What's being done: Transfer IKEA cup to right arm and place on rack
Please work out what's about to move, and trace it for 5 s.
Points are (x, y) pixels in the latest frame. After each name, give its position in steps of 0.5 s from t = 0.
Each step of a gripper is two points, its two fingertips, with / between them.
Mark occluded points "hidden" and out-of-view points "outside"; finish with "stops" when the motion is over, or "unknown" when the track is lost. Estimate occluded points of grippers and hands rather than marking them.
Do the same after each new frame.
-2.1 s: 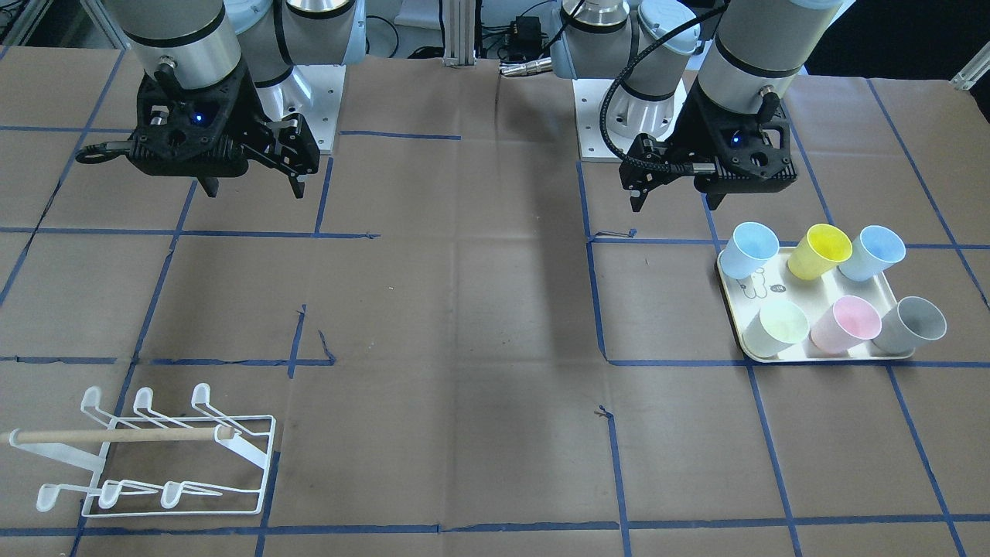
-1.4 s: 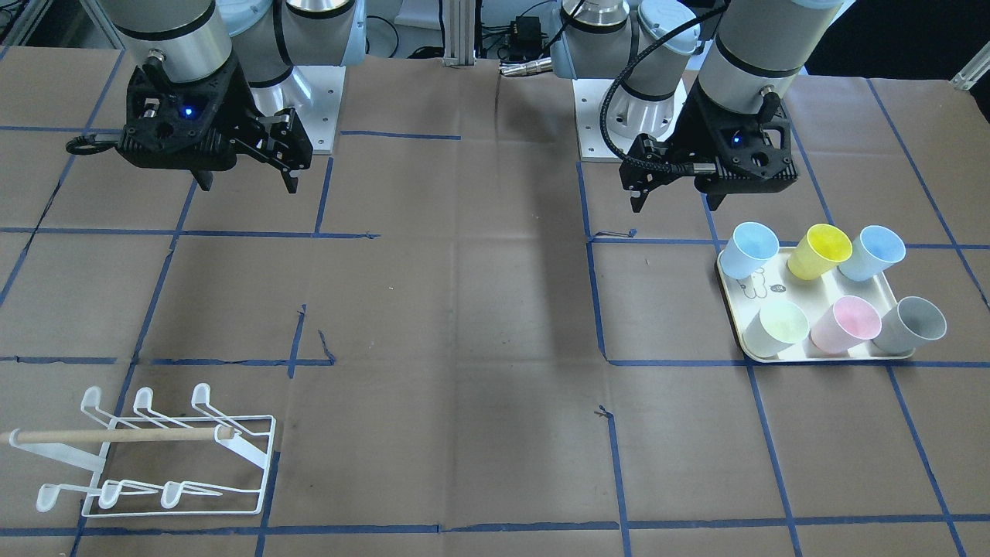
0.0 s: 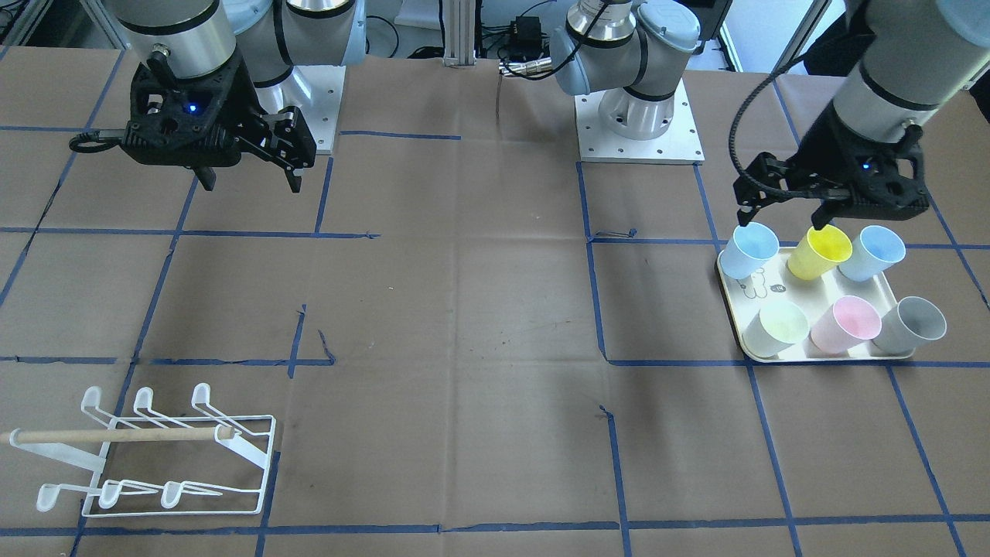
white cup: (775, 328) (775, 328) (775, 328) (775, 328) (775, 328) (775, 328) (776, 329) (792, 332) (830, 338) (836, 342) (766, 344)
robot's left gripper: (808, 224)/(741, 221) (860, 244)/(797, 241) (839, 279)/(781, 277) (810, 307)/(756, 307) (790, 320)/(739, 320) (782, 316)/(732, 317) (778, 316)/(745, 316) (773, 321)/(772, 321) (820, 327)/(818, 327) (836, 325)/(834, 325) (748, 327)/(746, 326)
robot's right gripper: (295, 187)/(218, 185) (303, 199)/(225, 200) (326, 231)/(250, 238) (363, 260)/(293, 273) (402, 265)/(351, 281) (408, 254)/(379, 269) (411, 245)/(388, 261) (413, 245)/(399, 267) (417, 246)/(408, 270) stops

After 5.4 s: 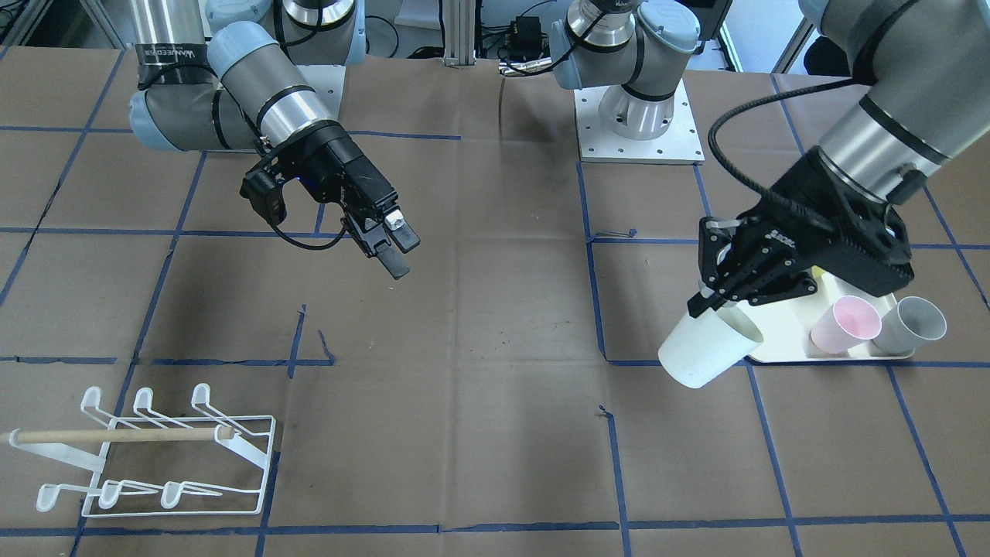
white cup: (708, 345) (612, 317) (546, 296) (526, 288) (515, 284) (504, 279) stops
robot's left gripper: (657, 297)/(655, 296) (580, 272)/(578, 270) (543, 260)/(542, 258) (513, 251)/(512, 249) (505, 249)/(503, 247) (500, 243)/(499, 241) stops
robot's right gripper: (409, 248)/(402, 273) (405, 247)/(401, 270) (410, 246)/(411, 264) (440, 228)/(444, 245) (448, 238)/(450, 255) (469, 255)/(467, 270) (482, 269)/(479, 283) (488, 277)/(483, 290) (489, 280)/(485, 293) (497, 288)/(491, 298) (500, 290)/(494, 300)

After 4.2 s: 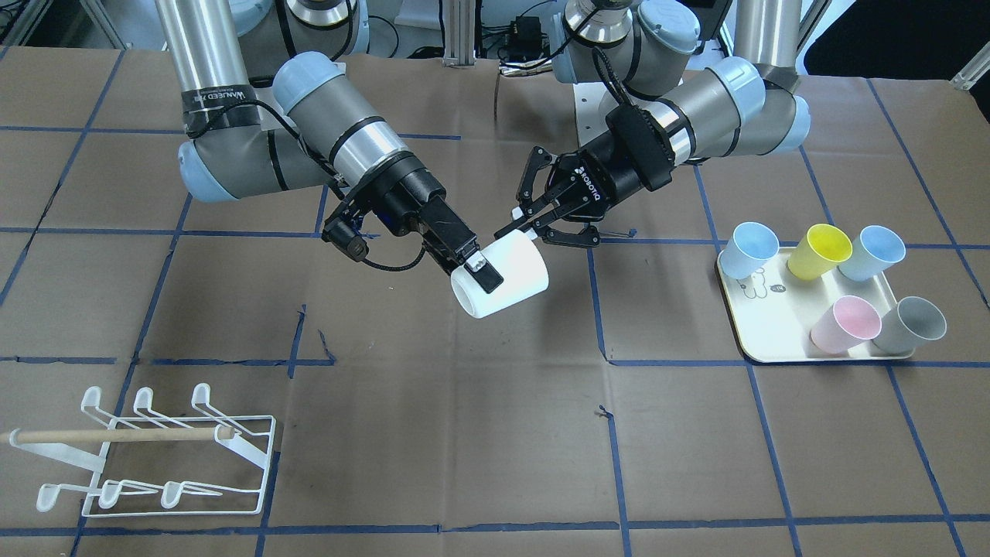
white cup: (500, 275) (500, 275) (501, 274) (501, 274) (502, 273) (499, 275) (442, 317) (349, 385) (256, 453) (220, 469) (191, 478)
robot's left gripper: (498, 241)/(496, 239) (497, 241)/(496, 239) (498, 241)/(496, 239) (497, 241)/(496, 239) (504, 249)/(495, 234) (548, 275)/(505, 211) (632, 293)/(583, 232) (696, 324)/(638, 272) (751, 375)/(685, 347) (729, 329)/(664, 325) (718, 257)/(648, 256)
robot's right gripper: (494, 284)/(488, 295) (498, 290)/(492, 299) (500, 290)/(494, 300) (501, 295)/(496, 303) (503, 294)/(497, 302) (501, 296)/(496, 304) (449, 343)/(447, 351) (350, 420)/(340, 433) (267, 475)/(225, 489) (180, 503)/(113, 516) (158, 522)/(93, 531)

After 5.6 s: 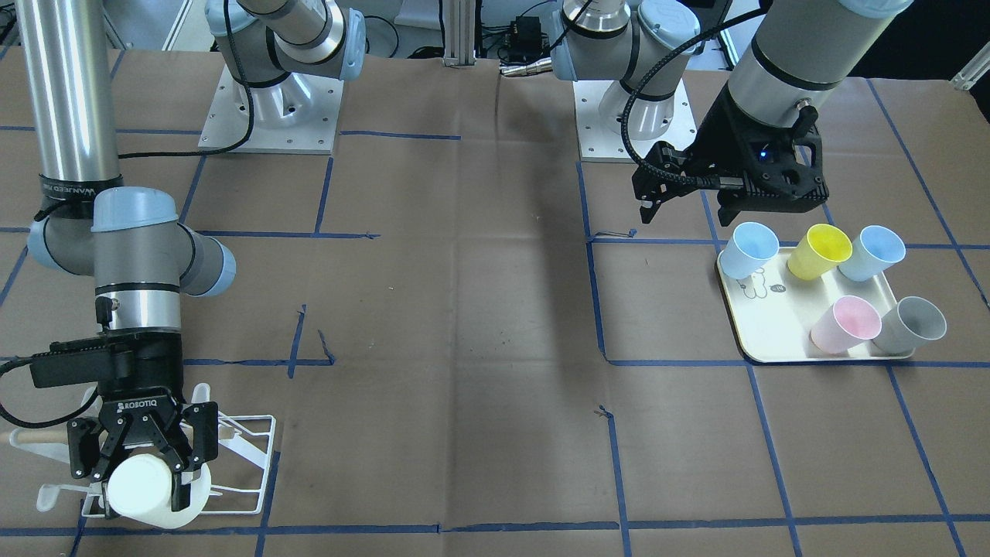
white cup: (158, 487) (170, 491) (182, 495) (190, 498) stops
light blue cup: (749, 251) (749, 251) (749, 251) (749, 251) (749, 251) (749, 251) (749, 251) (749, 251) (750, 251) (752, 252) (772, 246)
robot's left gripper: (719, 221)/(648, 218) (724, 220)/(652, 219) (724, 218)/(652, 217) (764, 211)/(698, 205) (807, 204)/(748, 197) (793, 220)/(738, 214) (765, 244)/(714, 241) (762, 251)/(713, 249) (749, 246)/(716, 245) (738, 242)/(736, 242) (766, 229)/(764, 229)
robot's right gripper: (179, 510)/(119, 517) (183, 504)/(123, 511) (190, 497)/(110, 506) (184, 500)/(102, 509) (210, 491)/(125, 505) (295, 417)/(213, 446) (344, 313)/(284, 350) (377, 292)/(356, 323) (380, 288)/(390, 309) (409, 277)/(416, 298) (407, 282)/(414, 302)

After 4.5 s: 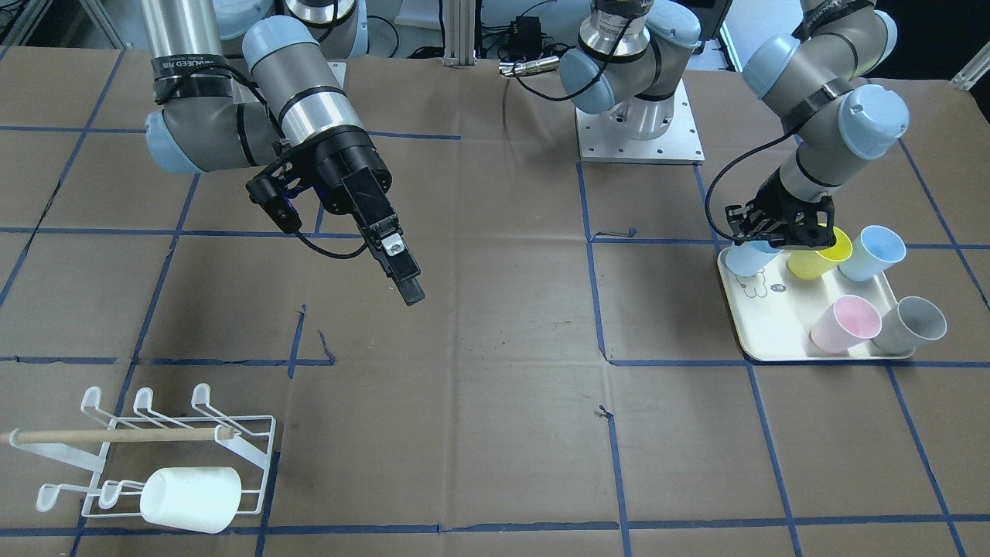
light blue cup: (752, 252) (772, 246) (820, 240) (771, 271) (704, 288) (634, 297) (580, 297) (536, 292) (491, 287) (473, 284) (472, 284)
robot's left gripper: (738, 242)/(736, 242) (766, 228)/(765, 228) (798, 219)/(796, 219) (772, 243)/(770, 242) (679, 258)/(678, 256) (606, 261)/(604, 259) (555, 256)/(554, 254) (510, 260)/(509, 258) (482, 251)/(481, 249) (469, 253)/(468, 251) (469, 252)/(468, 250)
robot's right gripper: (409, 277)/(416, 298) (407, 282)/(414, 302) (404, 283)/(412, 302) (402, 259)/(409, 276) (399, 234)/(406, 253) (399, 235)/(406, 253) (402, 234)/(409, 252) (408, 236)/(414, 254) (436, 254)/(438, 269) (456, 262)/(454, 276) (462, 279)/(459, 291)

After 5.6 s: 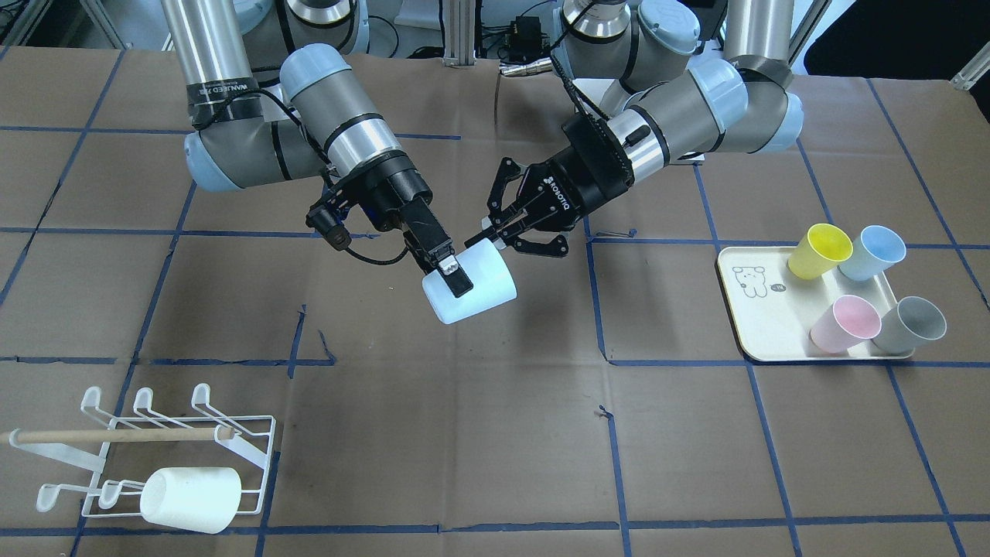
light blue cup: (470, 283) (470, 282) (470, 280) (470, 279) (437, 294) (371, 319) (271, 352) (177, 379) (89, 407) (40, 443) (20, 486)
robot's left gripper: (468, 251)/(467, 249) (468, 250)/(467, 248) (469, 251)/(467, 248) (490, 269)/(461, 225) (576, 300)/(528, 239) (663, 344)/(606, 305) (700, 358)/(636, 344) (721, 280)/(651, 284) (731, 231)/(658, 234) (712, 228)/(638, 224) (718, 230)/(644, 229)
robot's right gripper: (464, 291)/(461, 301) (467, 296)/(464, 304) (468, 296)/(466, 304) (468, 295)/(466, 303) (449, 303)/(449, 311) (365, 339)/(375, 345) (267, 366)/(269, 377) (185, 390)/(163, 398) (86, 416)/(38, 412) (14, 480)/outside outside

